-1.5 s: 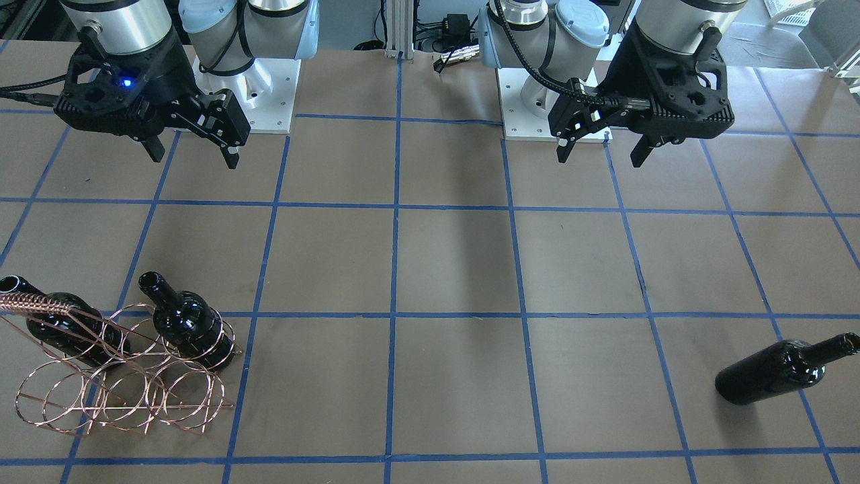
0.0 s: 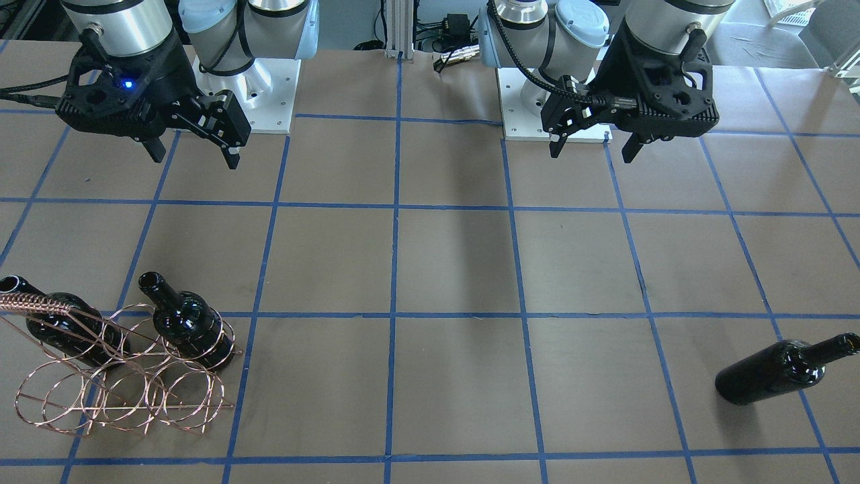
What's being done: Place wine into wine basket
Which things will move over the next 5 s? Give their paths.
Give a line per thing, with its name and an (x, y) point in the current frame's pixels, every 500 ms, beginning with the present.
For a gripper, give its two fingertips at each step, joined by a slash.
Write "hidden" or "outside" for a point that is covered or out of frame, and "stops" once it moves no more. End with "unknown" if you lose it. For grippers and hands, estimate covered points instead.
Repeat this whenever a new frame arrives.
robot's left gripper: (622, 158)/(555, 153) (617, 159)/(552, 152) (662, 166)/(595, 161) (774, 179)/(708, 178) (850, 235)/(783, 231) outside/(814, 295) outside/(811, 336) (856, 349)/(802, 349) (850, 354)/(805, 354) (848, 355)/(805, 355) (838, 353)/(804, 352)

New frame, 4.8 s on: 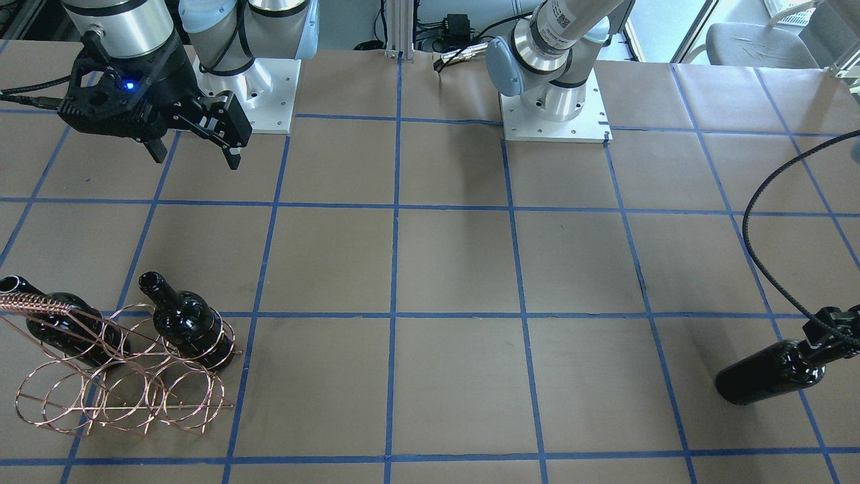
dark wine bottle: (779, 370) (745, 363) (711, 357) (677, 350) (580, 321) (511, 288) (478, 259) (476, 251) (473, 243) stops
robot's left gripper: (841, 353)/(803, 353) (830, 353)/(810, 352) (825, 344)/(804, 344) (729, 329)/(708, 330) (613, 298)/(593, 302) (519, 256)/(500, 259) (498, 224)/(480, 227) (493, 216)/(474, 219) (495, 209)/(466, 213) (538, 186)/(478, 194) (638, 199)/(574, 206)

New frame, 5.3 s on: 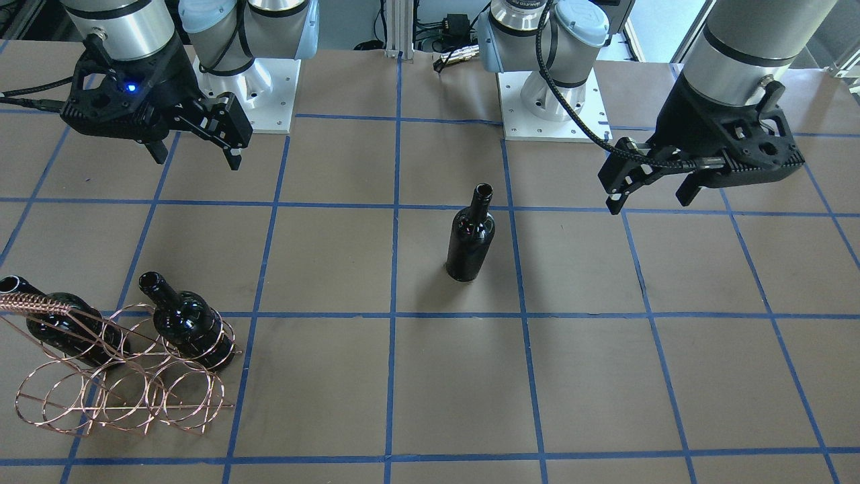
robot's left gripper: (677, 202)/(613, 210) (686, 197)/(620, 203) (683, 191)/(617, 197) (677, 186)/(613, 192) (674, 183)/(610, 189) (673, 183)/(610, 188) (674, 182)/(610, 188) (677, 181)/(614, 188) stops
robot's right gripper: (234, 163)/(166, 155) (234, 163)/(166, 155) (234, 162)/(166, 155) (238, 161)/(170, 154) (266, 155)/(197, 150) (298, 155)/(230, 149) (370, 164)/(305, 155) (464, 165)/(404, 155) (493, 167)/(436, 158) (501, 177)/(444, 169) (509, 206)/(452, 201)

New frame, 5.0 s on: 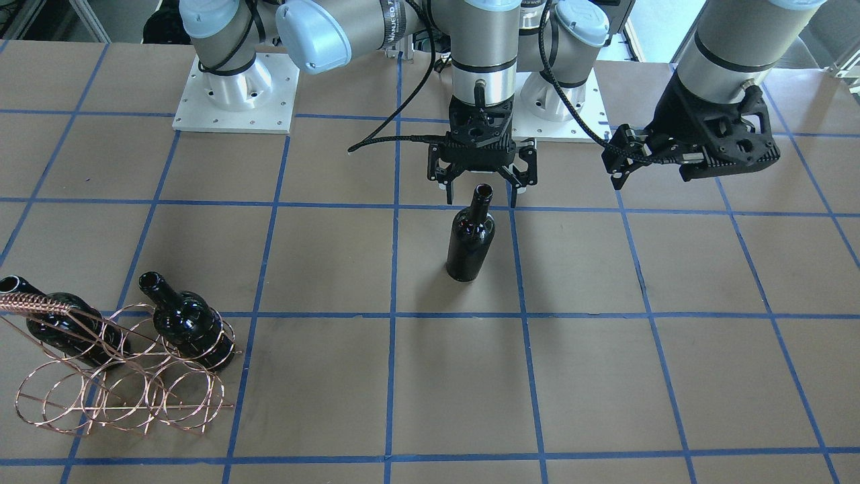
robot's right gripper: (507, 206)/(450, 202) (504, 205)/(449, 202) (499, 202)/(465, 200) (485, 199)/(485, 199) (488, 198)/(480, 198) (506, 205)/(455, 202) (498, 210)/(456, 208) (483, 211)/(463, 210) (488, 211)/(460, 210) (483, 212)/(464, 211) (474, 203)/(455, 202)

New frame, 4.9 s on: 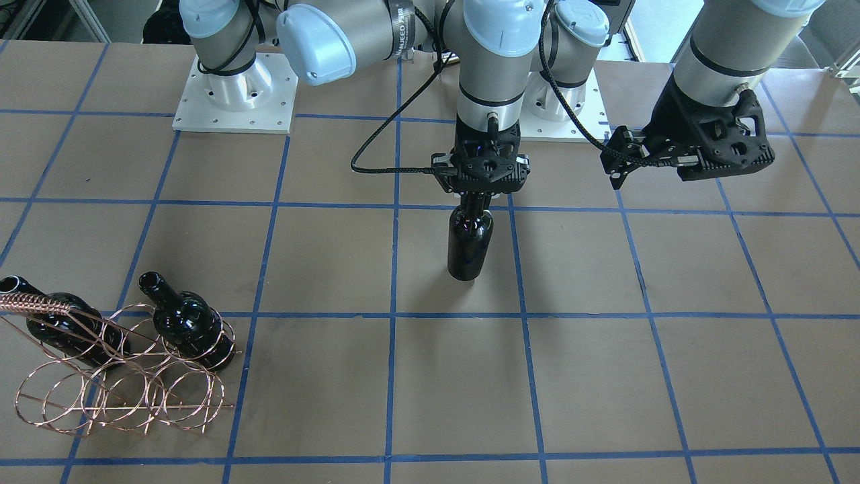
dark wine bottle: (470, 235) (405, 228) (333, 222) (190, 237) (131, 259) (114, 275) (107, 289) (100, 304) (102, 311) (108, 315) (114, 319)
robot's left gripper: (678, 176)/(616, 184) (677, 177)/(615, 185) (657, 179)/(594, 184) (613, 169)/(549, 170) (602, 165)/(539, 165) stops
robot's right gripper: (481, 206)/(461, 205) (405, 194)/(384, 195) (259, 182)/(236, 186) (144, 186)/(118, 190) (96, 214)/(67, 220) (80, 246)/(49, 253) (68, 255)/(38, 262) (65, 262)/(35, 270) (79, 284)/(51, 291) (95, 302)/(69, 309) (102, 297)/(60, 309)

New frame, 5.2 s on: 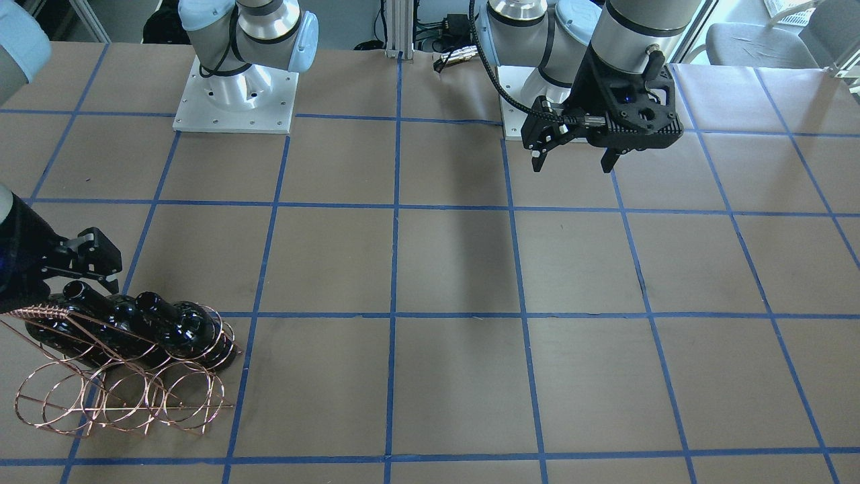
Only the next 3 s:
robot's right gripper: (107, 282)/(41, 299) (118, 164)/(34, 177) (153, 110)/(74, 115) (196, 139)/(115, 138) (198, 167)/(115, 167) (200, 166)/(123, 166) (221, 166)/(146, 171)

